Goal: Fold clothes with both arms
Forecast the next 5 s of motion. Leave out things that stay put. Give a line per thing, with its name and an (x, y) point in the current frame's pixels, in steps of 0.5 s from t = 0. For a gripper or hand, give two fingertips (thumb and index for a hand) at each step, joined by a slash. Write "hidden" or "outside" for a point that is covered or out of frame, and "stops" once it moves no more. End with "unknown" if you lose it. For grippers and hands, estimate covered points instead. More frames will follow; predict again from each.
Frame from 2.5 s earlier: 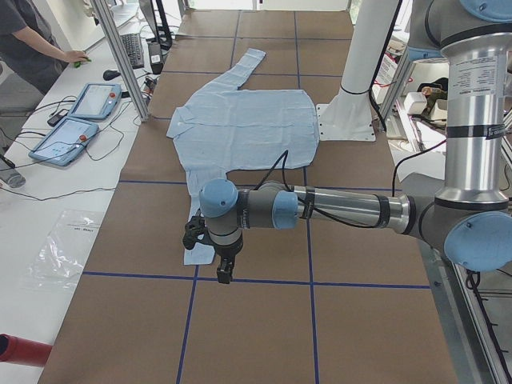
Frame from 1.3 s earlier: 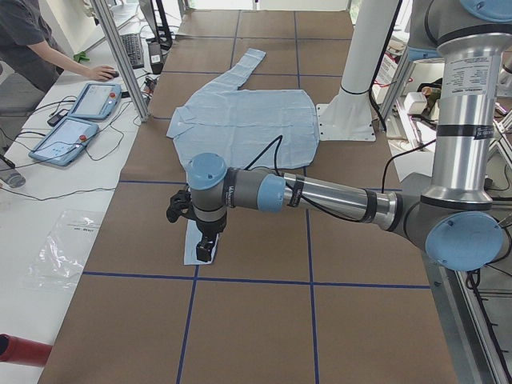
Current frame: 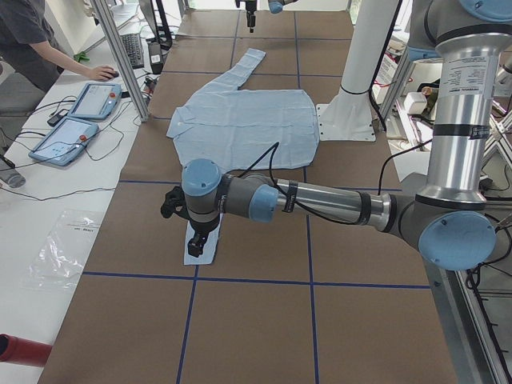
hand on the right: outside outside outside outside outside outside (78, 30)/(81, 34) (105, 34)/(111, 37) (128, 37)/(136, 38) (126, 35)/(134, 35) (123, 32)/(132, 32)
robot's right gripper: (253, 37)/(250, 31) (253, 47)/(252, 41) (257, 50)/(256, 44) (259, 52)/(258, 46) (260, 53)/(259, 48) (260, 53)/(260, 49) (260, 54)/(260, 50) (259, 52)/(259, 51) (257, 50)/(257, 50) (246, 52)/(246, 52) (228, 54)/(228, 54)

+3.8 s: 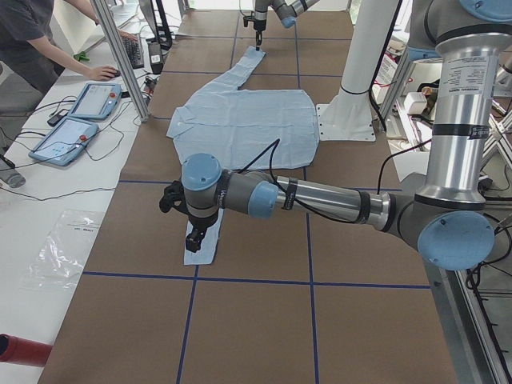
hand on the left: (110, 69)/(118, 73) (110, 69)/(118, 73) (110, 69)/(118, 73) (110, 69)/(118, 73) (105, 70)/(112, 74) (100, 70)/(105, 76) (93, 72)/(95, 78) (75, 78)/(69, 85) (66, 82)/(56, 89) stops
hand on the right: (130, 38)/(138, 39) (127, 36)/(135, 36) (124, 33)/(133, 33) (122, 31)/(131, 31) (113, 33)/(121, 32) (103, 35)/(112, 34) (95, 37)/(103, 35) stops
robot's left gripper: (197, 247)/(211, 222) (198, 248)/(212, 223) (198, 249)/(212, 224) (198, 250)/(212, 225) (199, 252)/(213, 227) (200, 255)/(214, 229) (200, 254)/(214, 229) (200, 258)/(213, 232) (194, 261)/(202, 234) (194, 264)/(197, 238) (203, 258)/(202, 236)
robot's right gripper: (258, 50)/(258, 50) (253, 50)/(253, 50) (235, 53)/(235, 53) (221, 57)/(221, 57) (218, 80)/(218, 80) (219, 103)/(219, 103) (217, 121)/(217, 121) (217, 134)/(213, 128) (220, 125)/(218, 115) (224, 98)/(223, 86) (230, 75)/(228, 63)

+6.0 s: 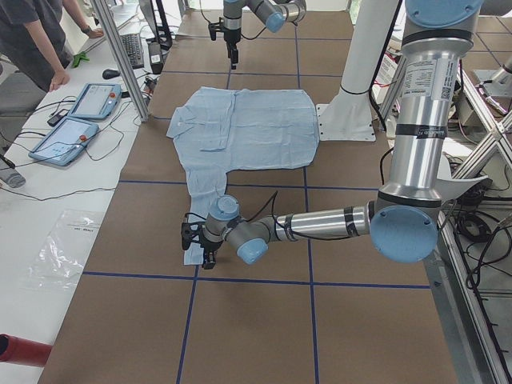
hand on the left: (66, 82)/(56, 89) (77, 72)/(77, 80) (89, 68)/(93, 75) (100, 68)/(106, 74) (110, 68)/(118, 73) stops
robot's left gripper: (204, 266)/(203, 247) (206, 267)/(205, 250) (208, 268)/(207, 251) (209, 267)/(208, 251) (209, 265)/(208, 252) (209, 264)/(208, 251) (210, 265)/(209, 252) (210, 265)/(209, 253) (208, 254)/(208, 254) (202, 229)/(202, 229) (191, 165)/(191, 165)
robot's right gripper: (234, 70)/(231, 59) (235, 69)/(232, 58) (235, 68)/(232, 58) (236, 68)/(232, 57) (237, 67)/(233, 56) (237, 67)/(233, 56) (237, 66)/(234, 56) (237, 66)/(234, 56) (237, 66)/(234, 56) (239, 66)/(236, 56) (246, 62)/(243, 52)

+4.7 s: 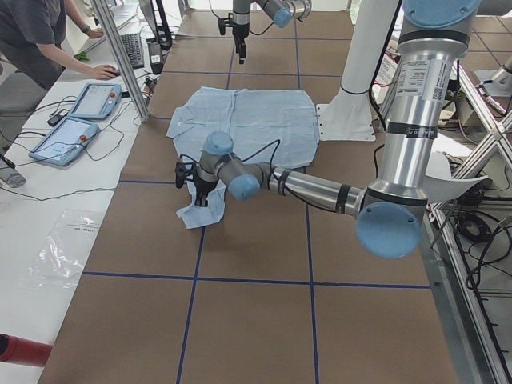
hand on the left: (110, 68)/(118, 73) (110, 68)/(118, 73) (110, 68)/(118, 73) (110, 68)/(118, 73) (101, 71)/(105, 76) (86, 76)/(84, 82) (72, 80)/(63, 87) (66, 82)/(54, 90) stops
robot's left gripper: (198, 203)/(198, 202) (190, 131)/(190, 131) (206, 86)/(206, 86) (212, 89)/(212, 89) (228, 92)/(227, 91) (239, 98)/(233, 86) (237, 116)/(232, 100) (247, 129)/(243, 111) stops
robot's right gripper: (242, 64)/(239, 54) (249, 61)/(246, 51) (251, 60)/(248, 50) (251, 60)/(248, 50) (251, 60)/(249, 50) (252, 62)/(249, 52) (264, 74)/(262, 65) (285, 92)/(283, 82) (297, 94)/(295, 84) (301, 93)/(299, 83) (303, 93)/(301, 83)

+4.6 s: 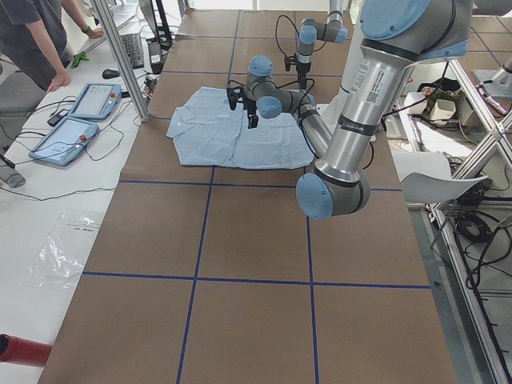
hand on the left: (66, 82)/(54, 90) (66, 82)/(54, 90) (66, 82)/(54, 90) (66, 82)/(54, 90) (66, 82)/(54, 90) (66, 82)/(54, 90) (66, 82)/(54, 90) (66, 82)/(54, 90) (66, 82)/(54, 90) (62, 82)/(51, 90) (16, 82)/(14, 89)
robot's left gripper: (250, 128)/(246, 111) (249, 127)/(246, 110) (249, 129)/(245, 112) (249, 130)/(245, 113) (250, 133)/(246, 116) (278, 145)/(271, 129) (311, 158)/(302, 144) (316, 164)/(308, 152) (312, 167)/(306, 156) (311, 168)/(306, 160) (309, 166)/(307, 162)

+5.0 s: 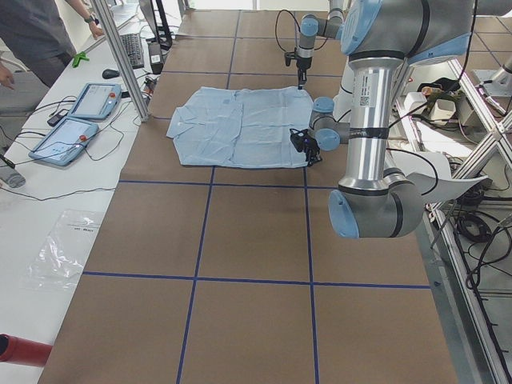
light blue shirt: (245, 129) (242, 128) (239, 128) (235, 127) (232, 126) (230, 126) (226, 126) (221, 126) (215, 127) stops
hand on the right: (95, 38)/(103, 35) (89, 38)/(99, 34) (69, 48)/(79, 46) (32, 72)/(38, 77) (34, 72)/(41, 77) (36, 73)/(44, 76) (34, 73)/(42, 76) (32, 74)/(39, 76) (33, 76)/(41, 78) (43, 81)/(52, 82) (41, 72)/(48, 74)
robot's left gripper: (309, 166)/(307, 162) (306, 159)/(306, 159) (296, 147)/(295, 147) (288, 146)/(288, 146) (280, 138)/(280, 138) (277, 136)/(277, 136) (269, 132)/(268, 132) (246, 129)/(246, 129) (224, 128)/(224, 128) (202, 132)/(202, 132) (190, 139)/(190, 139)
robot's right gripper: (300, 89)/(300, 89) (298, 88)/(298, 88) (289, 83)/(289, 83) (280, 75)/(280, 75) (275, 70)/(275, 70) (270, 64)/(270, 64) (262, 63)/(262, 63) (245, 62)/(245, 62) (229, 62)/(229, 62) (215, 64)/(215, 64) (209, 69)/(209, 69)

